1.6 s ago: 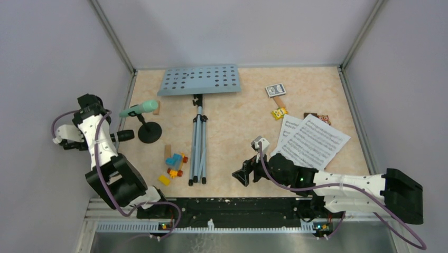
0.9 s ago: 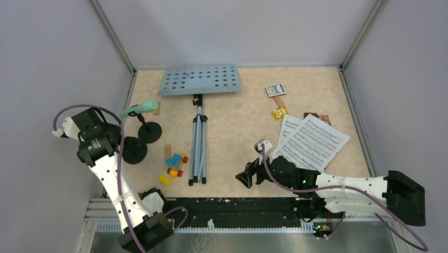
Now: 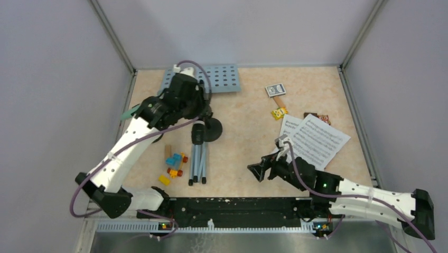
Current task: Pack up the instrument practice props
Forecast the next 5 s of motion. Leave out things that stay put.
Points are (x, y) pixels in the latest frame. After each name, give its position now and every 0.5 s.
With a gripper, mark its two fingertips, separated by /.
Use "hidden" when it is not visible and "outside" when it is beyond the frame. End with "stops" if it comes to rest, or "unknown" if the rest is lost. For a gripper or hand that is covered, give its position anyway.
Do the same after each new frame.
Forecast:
black microphone: (199, 123) (232, 125) (246, 128) (244, 128) (244, 127) (244, 126) (244, 125) (244, 126) (239, 127) (222, 145) (215, 153)
black round-base microphone stand: (209, 124) (238, 132) (250, 138) (249, 139) (248, 139) (249, 140) (249, 140) (248, 141) (245, 142) (255, 132) (259, 128)
robot's left gripper: (201, 110)/(211, 109) (241, 121)/(251, 121) (250, 127)/(258, 132) (251, 118)/(264, 132) (242, 119)/(256, 134) (235, 129)/(248, 143) (237, 132)/(243, 139) (236, 131)/(242, 138) (231, 132)/(238, 138) (217, 145)/(225, 150) (209, 158)/(217, 162)
robot's right gripper: (249, 165)/(261, 158) (278, 149)/(291, 145) (262, 159)/(276, 147) (251, 161)/(264, 147) (252, 147)/(265, 135) (243, 135)/(255, 124) (243, 127)/(249, 122) (246, 124)/(249, 122) (243, 125)/(246, 122) (246, 120)/(249, 118) (260, 110)/(263, 109)

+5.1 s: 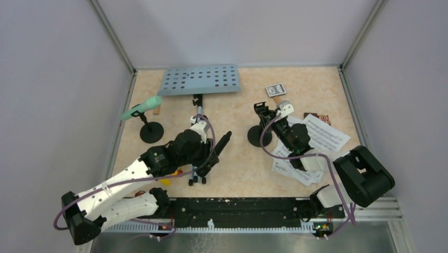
black microphone: (214, 154) (214, 142) stops
black round-base microphone stand: (260, 127) (260, 130) (258, 129) (255, 122) (251, 104) stops
robot's left gripper: (210, 158)/(219, 159) (211, 148)/(219, 146) (212, 147)/(223, 143) (206, 150)/(224, 144) (213, 141)/(233, 137) (207, 141)/(228, 138) (183, 146)/(203, 136) (166, 105)/(187, 90) (128, 69)/(144, 50) (116, 106)/(127, 85) (129, 116)/(134, 95)
robot's right gripper: (259, 111)/(263, 109) (259, 114)/(262, 112) (258, 116)/(261, 114) (253, 106)/(256, 104) (249, 88)/(252, 86) (250, 96)/(264, 88) (258, 105)/(272, 98) (262, 114)/(274, 109) (264, 120)/(276, 117) (263, 126)/(275, 125) (266, 126)/(278, 125)

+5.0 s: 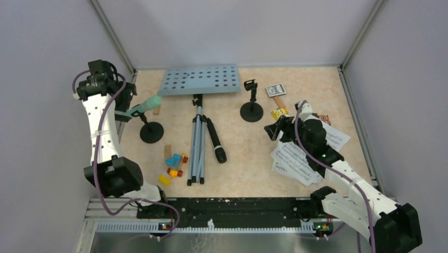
mint green microphone: (141, 108) (141, 108) (141, 108) (139, 110) (133, 110) (163, 101) (217, 114) (241, 139) (245, 142) (246, 139) (245, 134)
black round-base microphone stand: (148, 126) (148, 126) (148, 126) (149, 127) (138, 118) (175, 100) (234, 115) (255, 143) (252, 146) (248, 145) (247, 144)
robot's left gripper: (129, 117)/(134, 95) (139, 124)/(142, 104) (141, 122)/(144, 107) (143, 119)/(144, 109) (134, 116)/(138, 106) (159, 87)/(168, 80) (221, 120)/(231, 121) (244, 139)/(253, 145) (245, 141)/(253, 149) (241, 133)/(254, 147) (236, 127)/(252, 143)
robot's right gripper: (266, 126)/(278, 125) (267, 129)/(279, 129) (268, 130)/(280, 129) (268, 131)/(280, 130) (270, 129)/(282, 129) (272, 132)/(284, 131) (278, 134)/(290, 131) (268, 148)/(276, 137) (265, 150)/(272, 137) (262, 150)/(270, 138) (253, 151)/(260, 139)

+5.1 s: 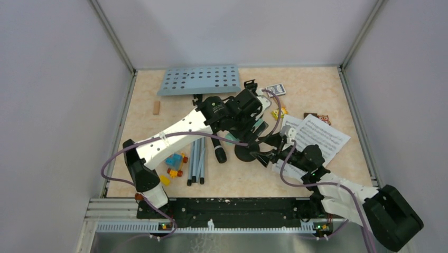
mint green microphone: (245, 133) (242, 133) (239, 136) (239, 136) (238, 134) (229, 135) (206, 141) (218, 133) (220, 134) (220, 136) (219, 139)
black round-base microphone stand: (246, 144) (245, 144) (245, 145) (245, 145) (249, 147) (254, 146) (260, 147) (266, 146) (267, 148) (268, 151) (268, 152)
robot's left gripper: (234, 126)/(251, 141) (232, 131)/(246, 143) (234, 135)/(241, 142) (232, 135)/(240, 142) (236, 131)/(243, 137) (219, 139)/(227, 145) (197, 143)/(206, 145) (217, 134)/(225, 131) (220, 140)/(226, 135) (218, 143)/(224, 140) (214, 144)/(224, 141)
robot's right gripper: (251, 151)/(258, 139) (246, 145)/(252, 134) (240, 143)/(244, 134) (233, 140)/(235, 137) (242, 132)/(245, 130) (249, 128)/(253, 127) (259, 129)/(262, 128) (264, 129)/(267, 127) (263, 135)/(266, 132) stops

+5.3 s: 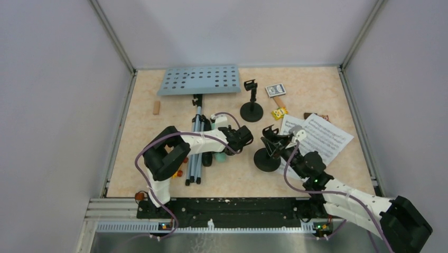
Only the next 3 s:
black round-base microphone stand: (267, 152) (259, 140) (247, 131) (232, 123) (229, 119) (226, 115) (225, 115)
robot's left gripper: (212, 145)/(224, 141) (212, 141)/(228, 137) (209, 133)/(229, 129) (187, 147)/(208, 145) (182, 151)/(203, 148) (180, 151)/(200, 147) (174, 151)/(195, 147)
robot's right gripper: (263, 136)/(266, 134) (258, 121)/(261, 120) (239, 118)/(242, 116) (220, 110)/(222, 107) (219, 112)/(230, 103) (233, 119)/(248, 111) (285, 123)/(298, 125)

